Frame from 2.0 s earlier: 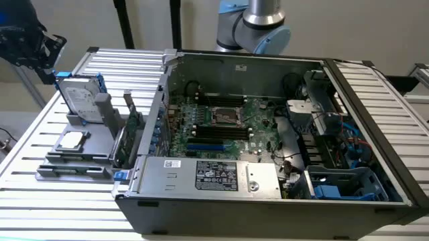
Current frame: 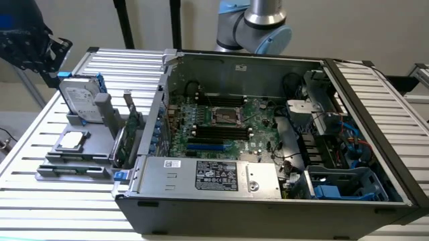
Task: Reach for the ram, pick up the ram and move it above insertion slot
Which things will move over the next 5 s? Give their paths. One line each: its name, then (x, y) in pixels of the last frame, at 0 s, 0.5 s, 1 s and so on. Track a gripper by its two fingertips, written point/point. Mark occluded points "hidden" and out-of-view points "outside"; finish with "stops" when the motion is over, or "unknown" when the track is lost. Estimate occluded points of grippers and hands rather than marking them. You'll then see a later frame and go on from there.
gripper: (56, 86)/(56, 86) (56, 93)/(55, 93) (53, 102)/(52, 102) (51, 109)/(50, 109) (50, 111)/(49, 111) (49, 112)/(49, 112) (49, 112)/(48, 112) (48, 112)/(48, 113) (47, 113)/(47, 113) stops

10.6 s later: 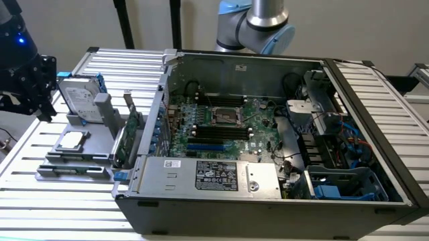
gripper: (51, 117)/(48, 120) (54, 114)/(46, 125) (56, 117)/(48, 128) (58, 121)/(50, 131) (60, 125)/(52, 136) (61, 130)/(53, 141) (61, 136)/(53, 147) (62, 141)/(54, 152) (63, 145)/(56, 156) (65, 147)/(58, 159) (67, 150)/(60, 161)

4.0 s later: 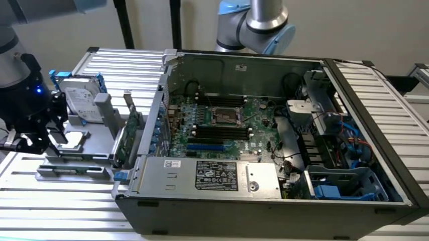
gripper: (63, 145)/(56, 156) (65, 147)/(58, 159) (67, 150)/(60, 161) (69, 152)/(62, 164) (71, 155)/(64, 166) (72, 157)/(66, 168) (74, 160)/(68, 171) (76, 162)/(70, 173) (77, 164)/(72, 175) stops

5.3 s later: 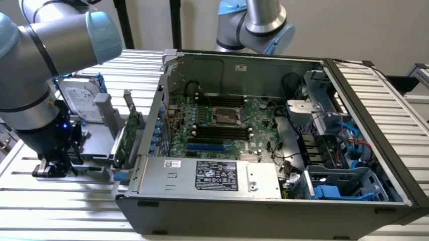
gripper: (79, 166)/(74, 177) (79, 166)/(74, 176) (79, 166)/(74, 176) (78, 169)/(76, 174) (77, 170)/(76, 172) (77, 170)/(76, 172) (77, 170)/(77, 172) (77, 170)/(76, 171) (76, 169)/(76, 170) stops

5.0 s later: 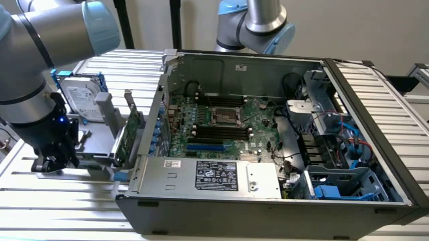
green RAM stick: (72, 165) (71, 162) (69, 159) (68, 156) (66, 153) (67, 147) (68, 141) (68, 135) (69, 129) (72, 122) (75, 114)
gripper: (75, 166)/(74, 168) (73, 164)/(72, 166) (71, 162)/(71, 164) (69, 159)/(68, 160) (67, 154)/(66, 155) (65, 148)/(64, 150) (65, 143)/(64, 144) (67, 137)/(66, 138) (69, 130)/(68, 132) (71, 123)/(71, 125) (74, 116)/(74, 117)

